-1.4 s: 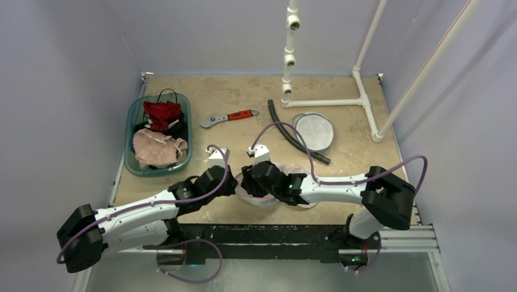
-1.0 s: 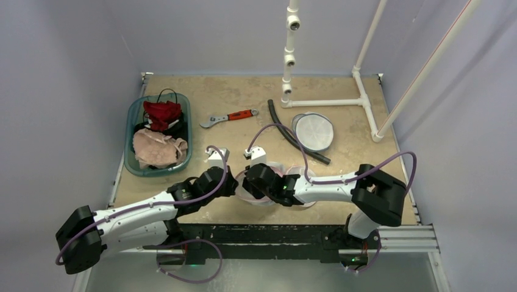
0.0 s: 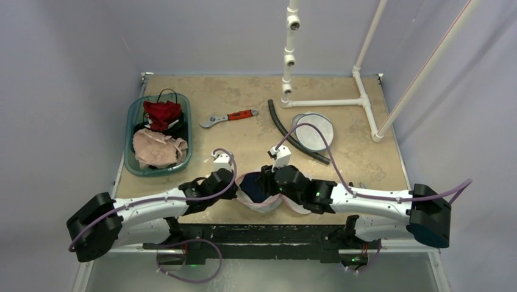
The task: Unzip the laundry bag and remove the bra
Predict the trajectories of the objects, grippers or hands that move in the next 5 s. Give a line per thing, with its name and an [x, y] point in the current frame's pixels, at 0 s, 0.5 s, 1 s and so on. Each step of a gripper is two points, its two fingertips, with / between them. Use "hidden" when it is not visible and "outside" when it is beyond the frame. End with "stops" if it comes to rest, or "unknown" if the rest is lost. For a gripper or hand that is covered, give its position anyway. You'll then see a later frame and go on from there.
navy blue bra: [256, 187] [258, 188] [260, 188] [261, 189] [261, 189] [262, 190] [262, 189] [262, 189] [265, 182] [266, 174] [265, 168]
robot's left gripper: [236, 187]/[237, 187] [243, 186]/[243, 186] [227, 174]/[241, 175] [241, 176]/[257, 180] [248, 179]/[256, 182] [254, 182]/[254, 182] [254, 181]/[255, 181] [256, 182]/[257, 182] [258, 177]/[259, 178] [258, 167]/[259, 168] [260, 151]/[261, 152]
robot's right gripper: [256, 181]/[264, 177] [247, 182]/[263, 177] [265, 180]/[282, 176] [273, 184]/[290, 181] [274, 184]/[290, 181] [279, 175]/[293, 175] [271, 172]/[283, 170] [279, 171]/[279, 171] [289, 168]/[289, 168] [284, 172]/[284, 172] [280, 171]/[280, 171]

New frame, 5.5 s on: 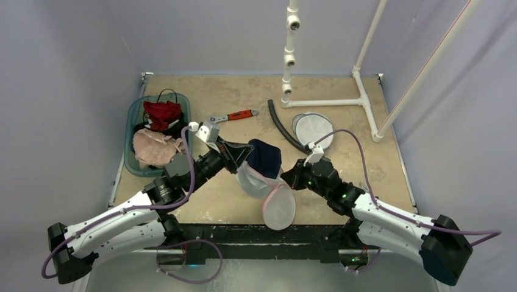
white mesh laundry bag with pink trim: [267, 194] [266, 197] [266, 199] [270, 205] [273, 209] [273, 210] [273, 209] [273, 208] [273, 206] stops
navy blue bra: [263, 161] [259, 179] [266, 168] [266, 174] [267, 184] [271, 190] [271, 188] [269, 184] [268, 181] [270, 174] [269, 191]
robot's left gripper: [252, 144]/[253, 145] [254, 167]/[254, 168] [257, 156]/[257, 157] [256, 155]/[257, 156] [266, 175]/[267, 175] [262, 175]/[263, 175] [256, 173]/[257, 173] [256, 173]/[256, 173] [255, 173]/[256, 173] [245, 151]/[261, 157] [260, 152]/[268, 173]
robot's right gripper: [282, 175]/[282, 174] [284, 172]/[296, 171] [282, 174]/[292, 169] [280, 173]/[288, 163] [286, 168]/[296, 162] [287, 176]/[300, 175] [286, 181]/[298, 183] [282, 177]/[293, 178] [282, 172]/[283, 172] [287, 159]/[287, 159] [283, 175]/[283, 175]

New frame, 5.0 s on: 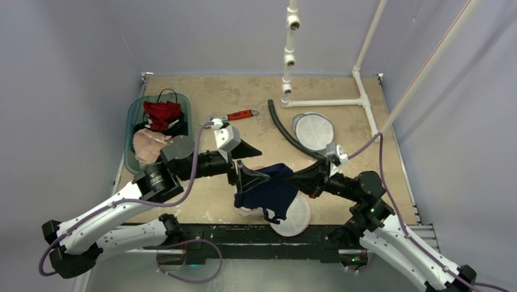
navy blue bra: [269, 192] [268, 198] [266, 194] [235, 137] [196, 95] [169, 94] [152, 104] [160, 124] [164, 139] [166, 140] [160, 143]
robot's left gripper: [263, 153]/[270, 175] [276, 166]/[279, 191] [279, 180]/[279, 181] [238, 120]/[239, 121] [179, 66]/[181, 66] [132, 69]/[134, 68] [131, 84]/[132, 83] [138, 107]/[139, 106] [140, 129]/[140, 128] [136, 134]/[146, 122] [126, 122]/[136, 108]
robot's right gripper: [283, 177]/[283, 177] [283, 182]/[283, 182] [281, 181]/[283, 171] [301, 165]/[313, 148] [287, 170]/[300, 162] [284, 174]/[296, 167] [286, 176]/[297, 168] stops

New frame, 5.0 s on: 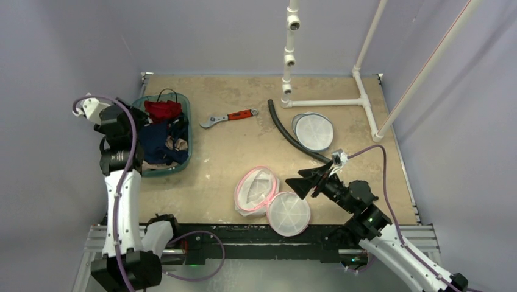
white mesh laundry bag with pink trim: [273, 202] [273, 202] [273, 202] [273, 202] [269, 198] [266, 175] [262, 140] [267, 148] [271, 162] stops
robot's left gripper: [127, 121]/[137, 108] [162, 148]/[162, 147] [209, 141]/[218, 141] [237, 174]/[251, 178] [241, 176]/[242, 176] [223, 170]/[224, 170] [226, 153]/[227, 153] [229, 160]/[231, 160] [224, 168]/[230, 168] [221, 169]/[235, 168] [233, 157]/[248, 157]
robot's right gripper: [286, 179]/[297, 171] [284, 180]/[296, 172] [291, 169]/[307, 172] [290, 180]/[307, 185] [288, 186]/[305, 190] [283, 190]/[298, 193] [287, 161]/[287, 161] [298, 160]/[298, 160] stops

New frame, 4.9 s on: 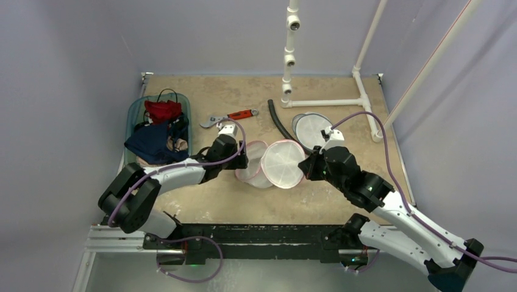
robot's left gripper: [231, 159]/[247, 160] [241, 156]/[244, 155] [232, 147]/[233, 147] [245, 159]/[256, 162] [261, 160]/[272, 169] [287, 183]/[296, 199] [291, 179]/[297, 188] [292, 176]/[293, 177] [263, 157]/[263, 157] [248, 159]/[249, 159] [251, 159]/[252, 159]
robot's right gripper: [300, 163]/[300, 163] [300, 163]/[300, 163] [300, 163]/[300, 163] [306, 155]/[306, 155] [308, 168]/[308, 168] [306, 169]/[306, 169] [304, 170]/[304, 170] [298, 166]/[315, 168] [295, 168]/[307, 168] [277, 167]/[288, 166] [267, 165]/[276, 164]

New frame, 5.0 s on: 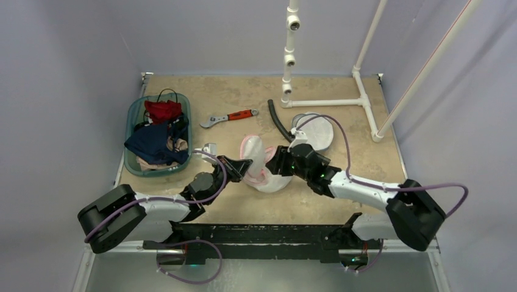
robot's left gripper: [251, 159]/[252, 159] [251, 158]/[252, 158] [248, 160]/[249, 160] [246, 160]/[246, 160] [245, 161]/[246, 161] [261, 154]/[261, 154] [265, 165]/[265, 165] [253, 169]/[253, 169] [240, 166]/[252, 162] [234, 163]/[246, 161] [250, 171]/[258, 171]
robot's right gripper: [267, 164]/[276, 164] [262, 163]/[270, 163] [263, 166]/[267, 166] [266, 160]/[266, 160] [272, 156]/[272, 156] [289, 158]/[289, 158] [291, 168]/[297, 168] [282, 173]/[292, 174] [272, 173]/[283, 174] [266, 172]/[276, 173] [269, 176]/[279, 177]

